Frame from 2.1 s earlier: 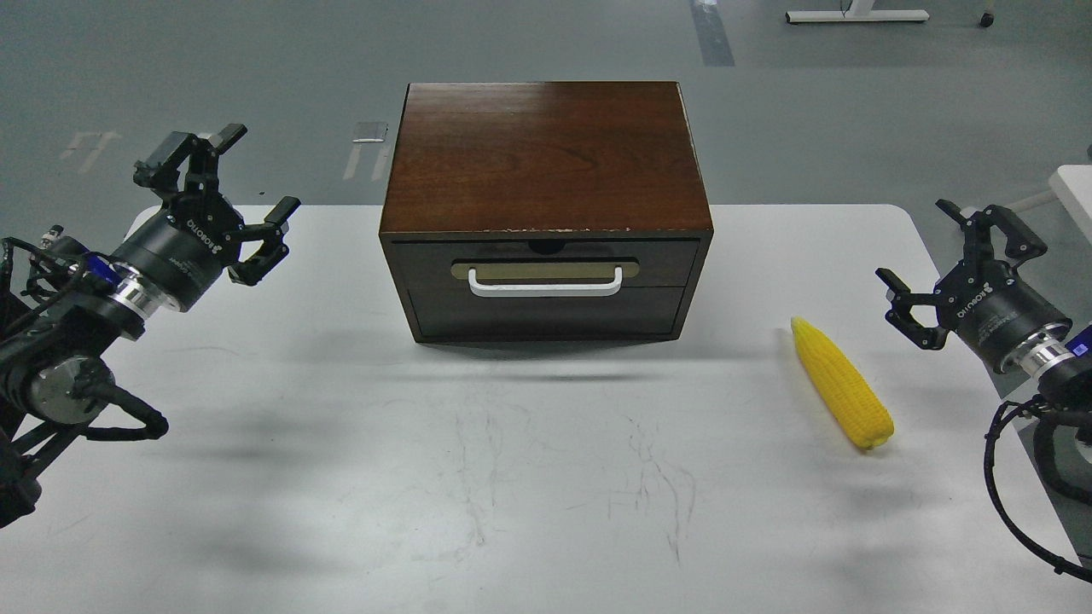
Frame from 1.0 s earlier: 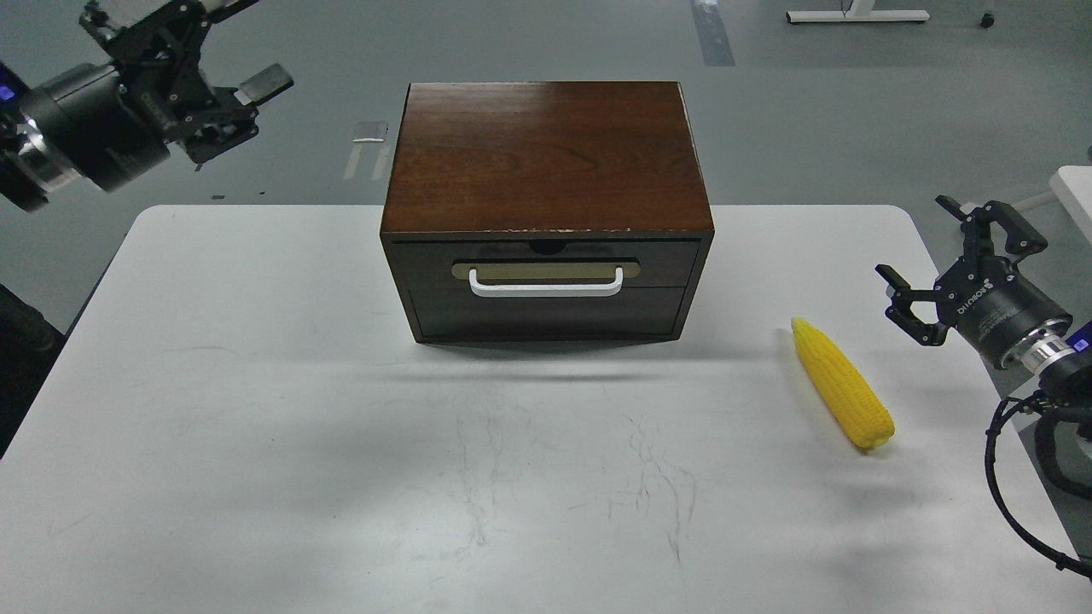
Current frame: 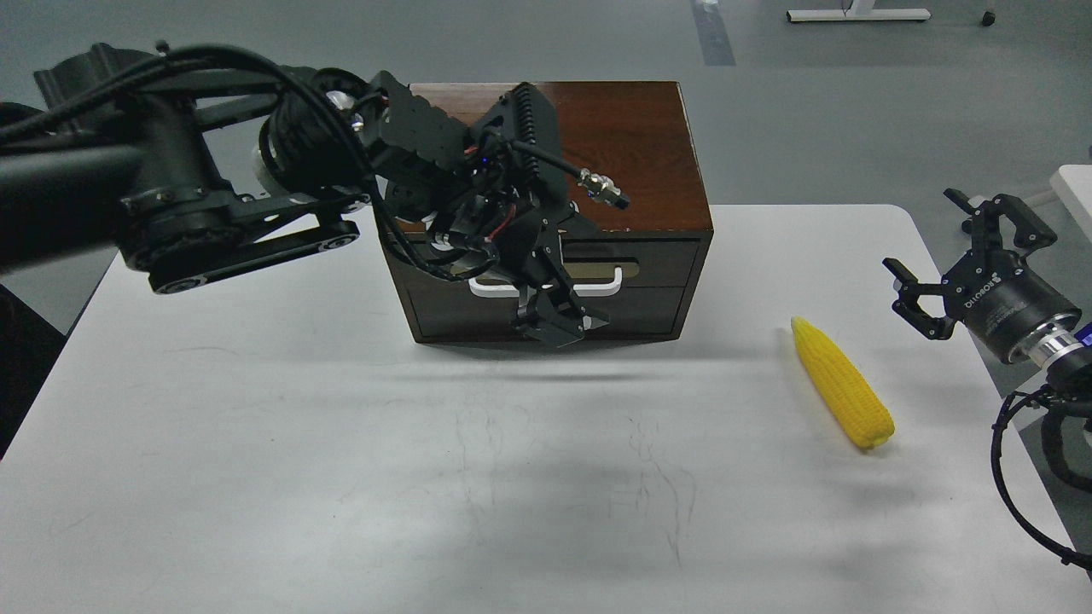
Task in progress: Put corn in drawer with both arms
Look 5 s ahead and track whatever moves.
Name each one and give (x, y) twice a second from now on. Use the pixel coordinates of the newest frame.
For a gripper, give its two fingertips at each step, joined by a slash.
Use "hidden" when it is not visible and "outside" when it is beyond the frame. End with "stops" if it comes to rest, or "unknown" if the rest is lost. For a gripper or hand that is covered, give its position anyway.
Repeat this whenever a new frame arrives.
wooden drawer with white handle: (546, 256) (546, 256) (546, 256) (546, 256) (546, 256) (546, 257) (546, 266) (546, 283) (548, 294) stops
robot's left gripper: (601, 320)/(590, 237) (591, 326)/(585, 247) (571, 337)/(565, 261) (555, 346)/(548, 272) (557, 352)/(551, 278) (568, 369)/(565, 294) (575, 392)/(577, 315) (584, 424)/(592, 344) (583, 437)/(594, 355) (582, 432)/(594, 349) (600, 407)/(608, 318)

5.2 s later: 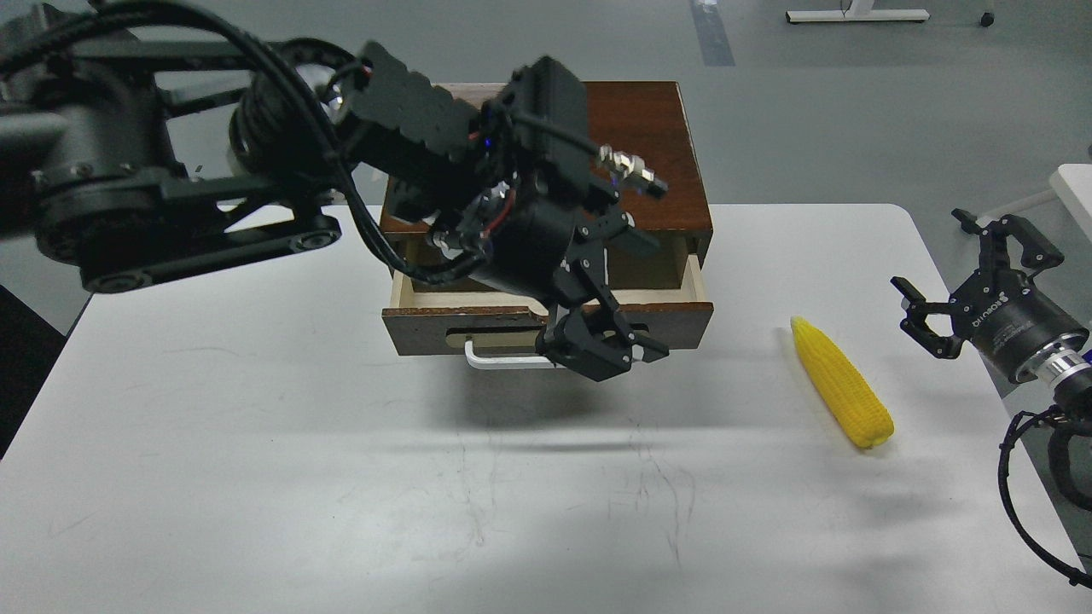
yellow corn cob: (843, 385) (843, 385) (843, 385) (843, 385) (843, 385) (843, 385) (847, 301) (764, 146) (595, 156) (560, 233) (561, 259)
robot's left gripper: (663, 342)/(651, 245) (603, 65)/(570, 90) outside/(362, 69) (245, 53)/(294, 126) (242, 54)/(293, 126) (231, 42)/(285, 115) (231, 41)/(285, 115) (227, 35)/(283, 110) (223, 32)/(279, 107) stops
robot's right gripper: (959, 215)/(900, 277) (958, 217)/(900, 278) (954, 222)/(909, 289) (922, 264)/(951, 305) (866, 360)/(919, 358) (817, 392)/(864, 385) (837, 389)/(838, 389) (805, 134)/(806, 134) (596, 181)/(596, 180) (592, 249)/(592, 248) (593, 282)/(594, 263)

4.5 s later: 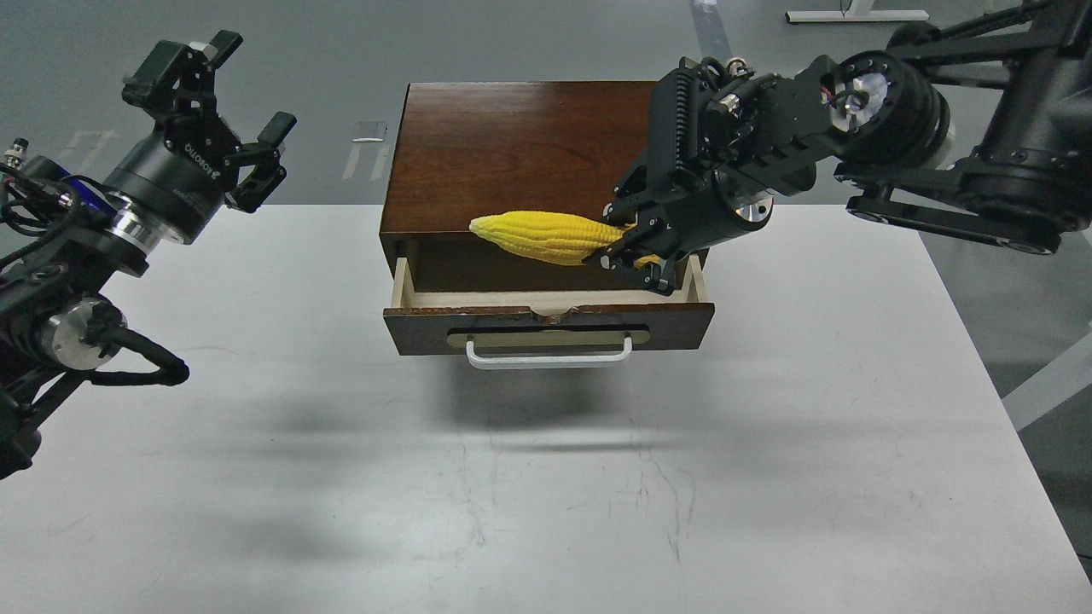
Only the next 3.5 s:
yellow corn cob: (561, 239) (561, 261) (566, 280) (579, 268) (574, 286) stops
robot's left gripper: (221, 28)/(278, 103) (220, 30)/(277, 105) (220, 30)/(277, 105) (215, 24)/(274, 100) (214, 23)/(273, 99) (229, 29)/(287, 104) (249, 53)/(305, 125) unknown
robot's right gripper: (593, 253)/(594, 252) (591, 285)/(592, 265) (592, 307)/(596, 254) (591, 306)/(596, 252) (566, 272)/(587, 201) (600, 36)/(642, 58) (807, 25)/(772, 100) unknown

